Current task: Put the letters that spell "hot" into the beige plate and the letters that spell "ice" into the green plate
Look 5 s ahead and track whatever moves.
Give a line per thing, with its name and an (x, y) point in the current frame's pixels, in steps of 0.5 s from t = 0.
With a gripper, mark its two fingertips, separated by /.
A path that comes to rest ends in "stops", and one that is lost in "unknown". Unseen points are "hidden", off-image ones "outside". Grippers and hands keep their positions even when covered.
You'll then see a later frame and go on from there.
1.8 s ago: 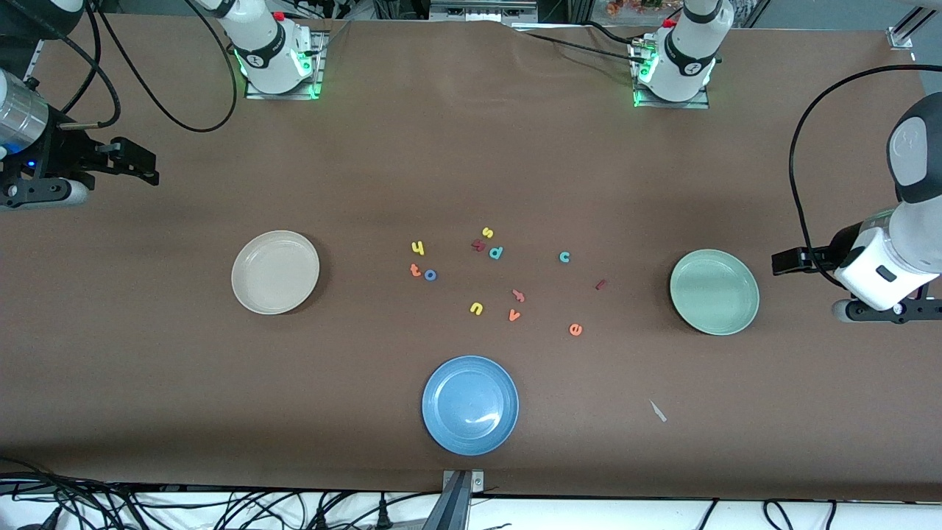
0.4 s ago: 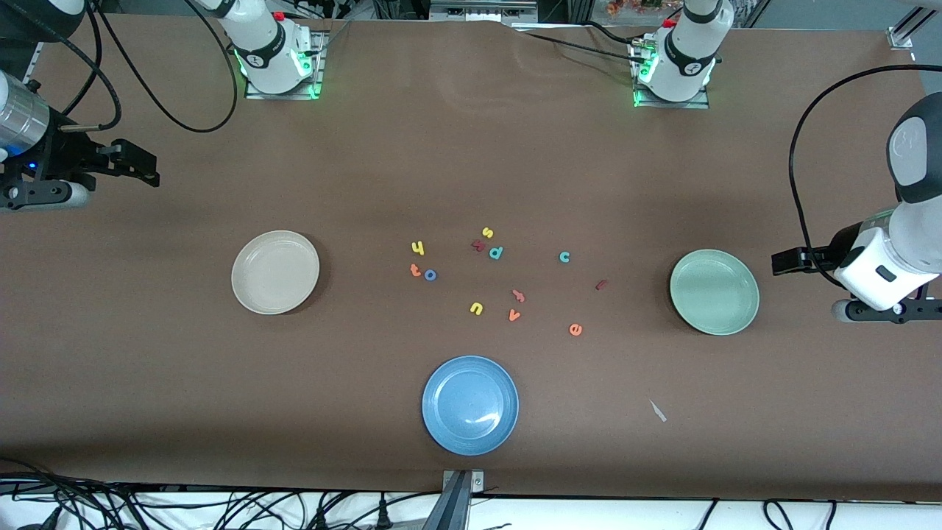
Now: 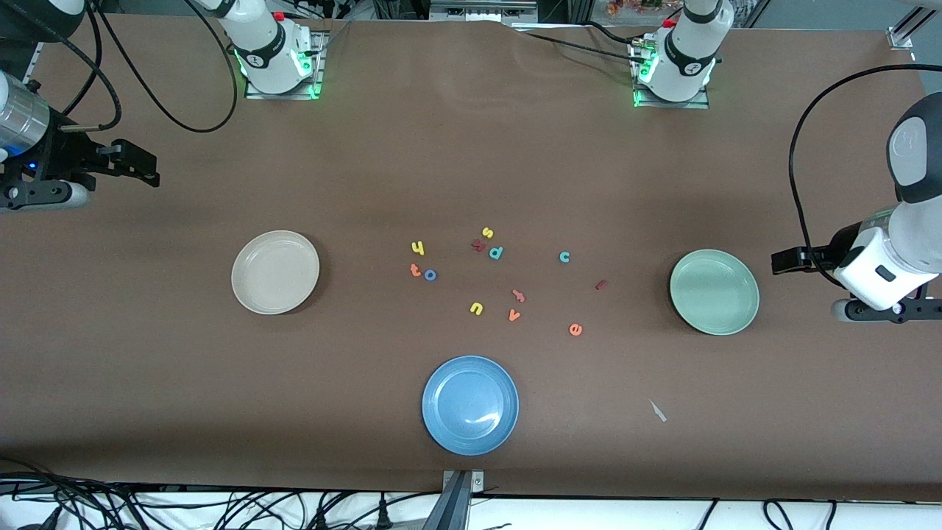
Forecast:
robot's left gripper: (775, 268)/(830, 267) (775, 268)/(830, 266) (775, 268)/(830, 266) (775, 268)/(830, 266) (775, 268)/(830, 266) (775, 267)/(830, 266) (775, 267)/(830, 266) (774, 267)/(829, 266) (774, 267)/(829, 266) (774, 267)/(829, 266) (755, 266)/(809, 264)

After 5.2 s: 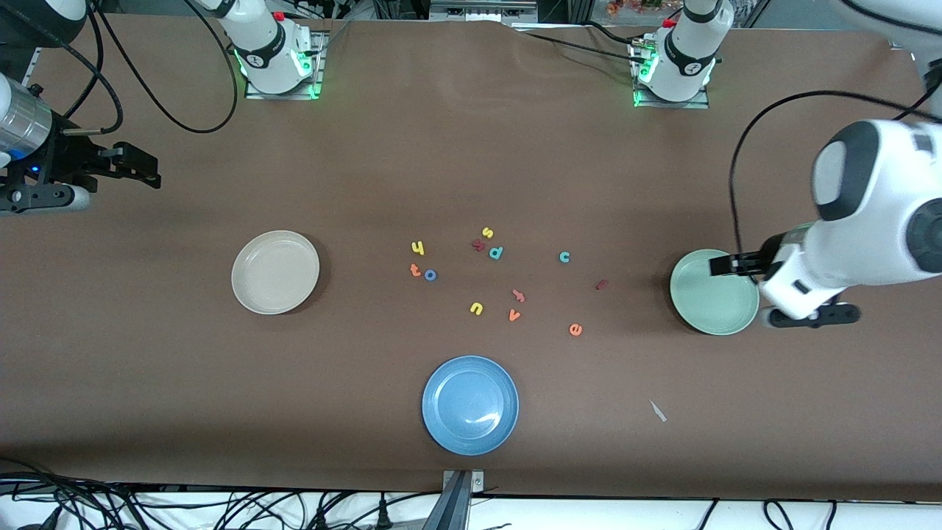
dark red letter i: (601, 284) (601, 284) (601, 284) (601, 284) (601, 284) (601, 284) (601, 284) hidden hidden (704, 269) (704, 268)
robot's left gripper: (716, 268)/(766, 265) (645, 280)/(688, 279) (612, 280)/(648, 281) (594, 285)/(627, 286) (594, 287)/(617, 288) (596, 286)/(608, 287) (602, 287)/(605, 287) (663, 278)/(666, 278) (716, 273)/(718, 273) (703, 272)/(711, 272) (687, 288)/(725, 284)
robot's right gripper: (100, 187)/(157, 183) (106, 191)/(162, 188) (93, 186)/(148, 183) (90, 183)/(145, 180) (125, 185)/(180, 178) (219, 208)/(269, 197) (319, 219)/(365, 211) (348, 221)/(392, 216) (383, 230)/(422, 225) (390, 235)/(428, 229) (400, 239)/(436, 232)

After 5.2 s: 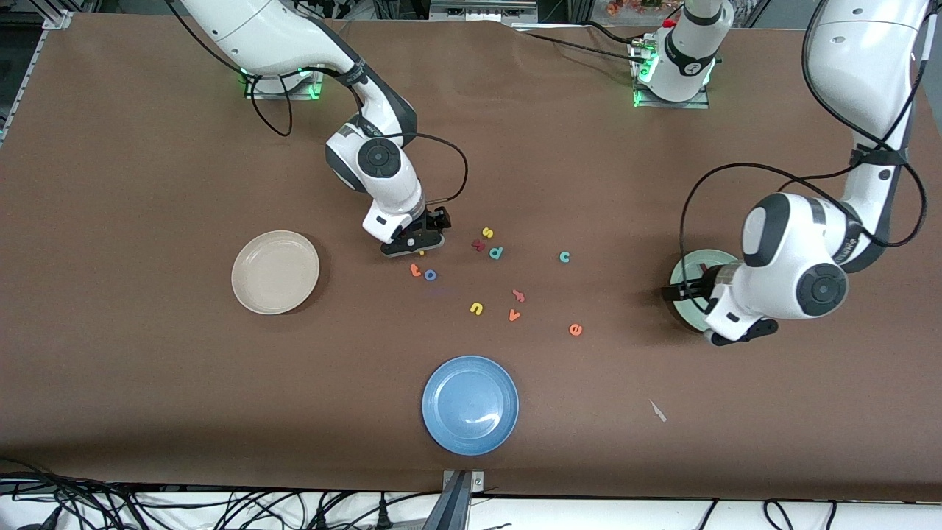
yellow letter h: (418, 247) (418, 247) hidden hidden hidden hidden hidden hidden (281, 281) hidden hidden
robot's left gripper: (666, 289)/(705, 281) (597, 283)/(632, 268) (561, 270)/(593, 257) (557, 261)/(590, 252) (553, 265)/(583, 257) (547, 260)/(577, 255) (552, 261)/(573, 257) (558, 262)/(567, 260) (563, 270)/(572, 268) (610, 283)/(620, 280) (686, 291)/(696, 290)
robot's right gripper: (403, 240)/(439, 233) (406, 243)/(436, 237) (408, 248)/(429, 244) (414, 247)/(424, 245) (414, 248)/(424, 246) (333, 259)/(344, 256) (336, 252)/(347, 248) (287, 266)/(298, 262) (260, 270)/(273, 265) (262, 270)/(287, 260) (327, 261)/(353, 255)

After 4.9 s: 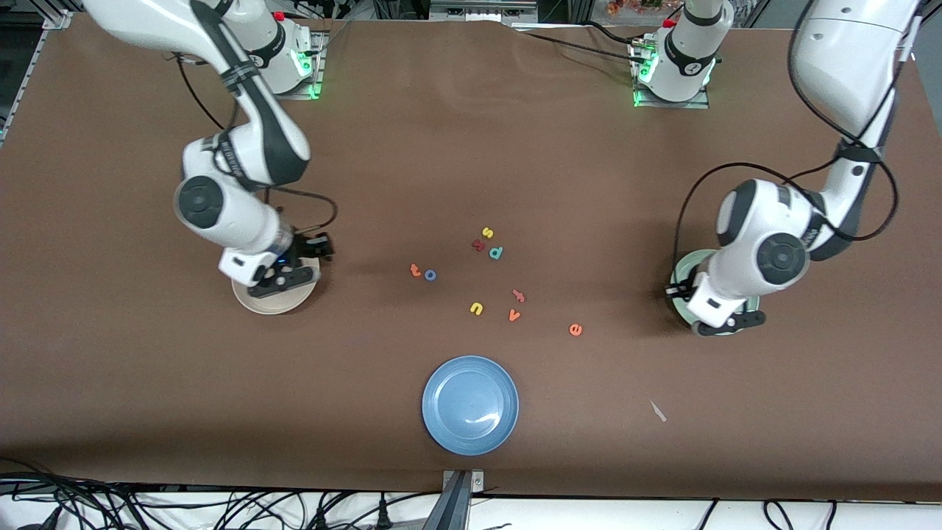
orange letter t: (415, 271) (415, 271) hidden hidden hidden hidden hidden hidden (281, 299) hidden (281, 299)
robot's left gripper: (672, 293)/(682, 291) (687, 288)/(700, 287) (666, 305)/(703, 296) (609, 321)/(643, 302) (582, 348)/(606, 320) (571, 353)/(592, 323) (562, 343)/(585, 314) (571, 345)/(590, 320) (559, 341)/(578, 315) (564, 339)/(578, 319) (568, 335)/(574, 325)
robot's right gripper: (300, 266)/(326, 258) (375, 254)/(401, 250) (404, 265)/(428, 259) (401, 272)/(423, 267) (402, 272)/(422, 267) (407, 272)/(420, 269) (399, 277)/(406, 275) (311, 287)/(318, 284) (274, 279)/(288, 274) (311, 273)/(328, 268) (394, 266)/(407, 265)

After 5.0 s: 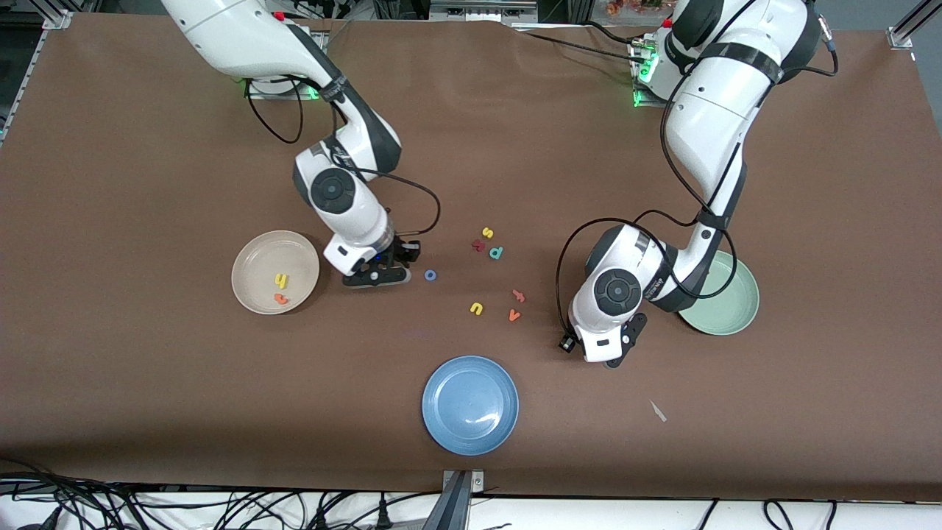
robot's left gripper: (568, 334)/(574, 325) (587, 339)/(593, 330) (669, 303)/(679, 297) (721, 290)/(731, 287) (711, 295)/(734, 289) (739, 287)/(783, 275) (751, 262)/(803, 251) (759, 259)/(815, 249) (776, 261)/(833, 251) (782, 258)/(839, 251) (807, 255)/(861, 248)
robot's right gripper: (394, 266)/(408, 265) (425, 275)/(439, 274) (424, 277)/(437, 277) (425, 275)/(439, 274) (425, 275)/(438, 274) (433, 275)/(433, 275) (426, 277)/(432, 277) (416, 277)/(433, 276) (411, 276)/(427, 275) (408, 272)/(424, 271) (410, 272)/(420, 272)

